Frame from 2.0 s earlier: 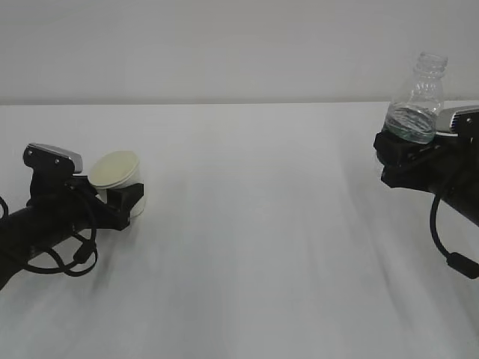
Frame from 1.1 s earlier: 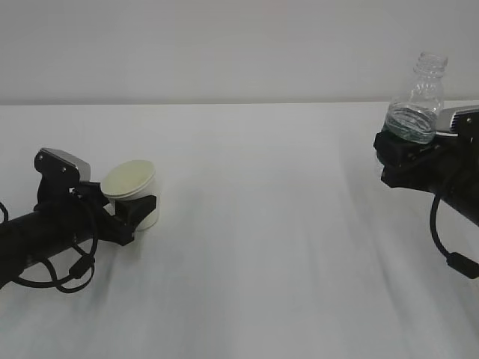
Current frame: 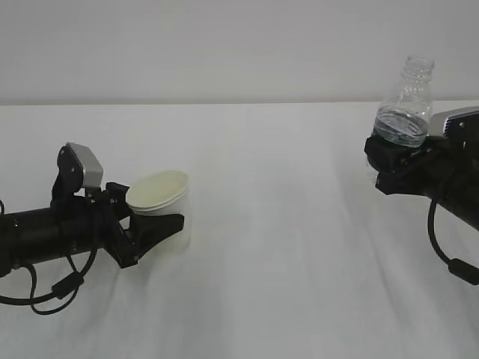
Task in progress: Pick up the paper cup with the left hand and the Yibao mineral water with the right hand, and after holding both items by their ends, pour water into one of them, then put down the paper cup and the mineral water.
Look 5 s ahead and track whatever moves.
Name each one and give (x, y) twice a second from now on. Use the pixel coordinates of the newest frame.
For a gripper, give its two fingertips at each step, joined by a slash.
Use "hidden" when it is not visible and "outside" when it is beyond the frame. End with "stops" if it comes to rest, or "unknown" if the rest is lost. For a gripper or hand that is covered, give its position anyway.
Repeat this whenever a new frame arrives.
white paper cup: (161, 211) (171, 220) (207, 213) (243, 206) (264, 202) (281, 208) (292, 218) (283, 219) (282, 215) (292, 216) (296, 218)
clear plastic water bottle: (401, 125) (396, 126) (397, 134) (398, 143) (398, 148) (398, 152) (400, 153) (404, 150) (409, 150) (413, 152) (415, 155)
robot's left gripper: (165, 203)/(181, 222) (177, 211)/(189, 232) (217, 197)/(228, 221) (259, 188)/(267, 216) (268, 191)/(276, 220) (294, 207)/(302, 241) (296, 215)/(304, 247) (282, 202)/(290, 231) (285, 211)/(291, 240) (300, 207)/(305, 236) (301, 207)/(307, 238)
robot's right gripper: (369, 146)/(395, 139) (366, 146)/(392, 137) (364, 162)/(390, 151) (366, 171)/(392, 160) (367, 172)/(393, 160) (367, 177)/(393, 164) (368, 182)/(394, 169) (377, 170)/(404, 154) (382, 174)/(408, 154) (388, 181)/(414, 158) (391, 188)/(416, 163)

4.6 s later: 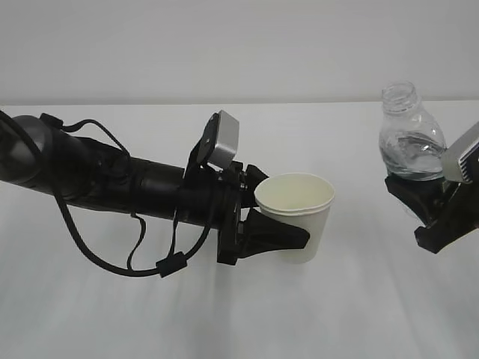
white paper cup: (295, 217) (296, 218) (297, 219) (296, 224) (296, 221) (296, 218) (297, 219) (299, 220) (302, 220) stops
clear plastic water bottle: (414, 153) (416, 155) (418, 157) (416, 167) (416, 171) (414, 175) (411, 176) (409, 179) (407, 182) stops
robot's left gripper: (300, 207)/(305, 236) (302, 208)/(308, 239) (302, 209)/(307, 239) (300, 214)/(305, 245) (300, 207)/(306, 237) (300, 208)/(305, 239) (298, 208)/(303, 239) (299, 209)/(303, 240) (306, 210)/(311, 242) stops
robot's right gripper: (390, 184)/(416, 160) (391, 189)/(416, 165) (396, 188)/(421, 162) (400, 202)/(422, 173) (402, 201)/(424, 172) (404, 202)/(424, 173) (404, 206)/(421, 175) (407, 209)/(422, 177) (404, 214)/(417, 181) (406, 216)/(419, 183) (412, 210)/(424, 176)

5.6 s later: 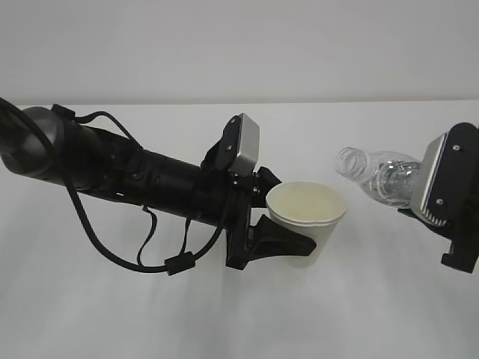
white paper cup: (305, 223) (305, 224) (305, 225) (305, 226) (308, 225) (311, 226) (315, 234) (318, 240) (320, 238) stops
clear plastic water bottle: (403, 181) (400, 185) (402, 188) (404, 191) stops
robot's left gripper: (307, 212)/(311, 245) (307, 213)/(311, 246) (307, 214)/(311, 247) (308, 215)/(312, 248) (309, 216)/(313, 249) (314, 213)/(317, 247) (315, 217)/(318, 249) (321, 232)/(325, 265) (323, 228)/(327, 260) stops
robot's right gripper: (403, 210)/(412, 174) (405, 213)/(414, 178) (408, 215)/(416, 179) (413, 217)/(419, 181) (413, 217)/(419, 181) (413, 218)/(419, 182) (413, 218)/(419, 182) (414, 217)/(419, 181) (415, 218)/(419, 182) (420, 216)/(424, 179) (418, 213)/(421, 176)

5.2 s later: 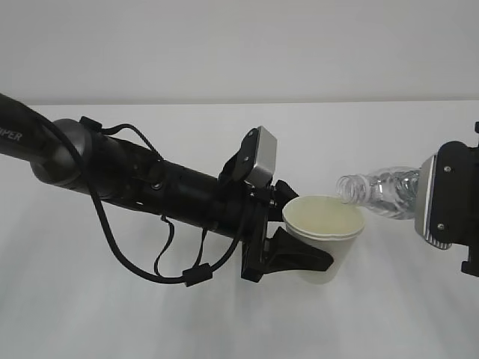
clear plastic water bottle: (405, 193) (405, 182) (406, 181) (405, 184) (404, 185) (404, 187) (405, 186) stops
robot's right gripper: (419, 214)/(421, 177) (419, 201)/(423, 164) (421, 200)/(423, 163) (422, 202)/(422, 165) (423, 202)/(423, 165) (426, 202)/(425, 165) (426, 201)/(425, 164) (428, 201)/(426, 163) stops

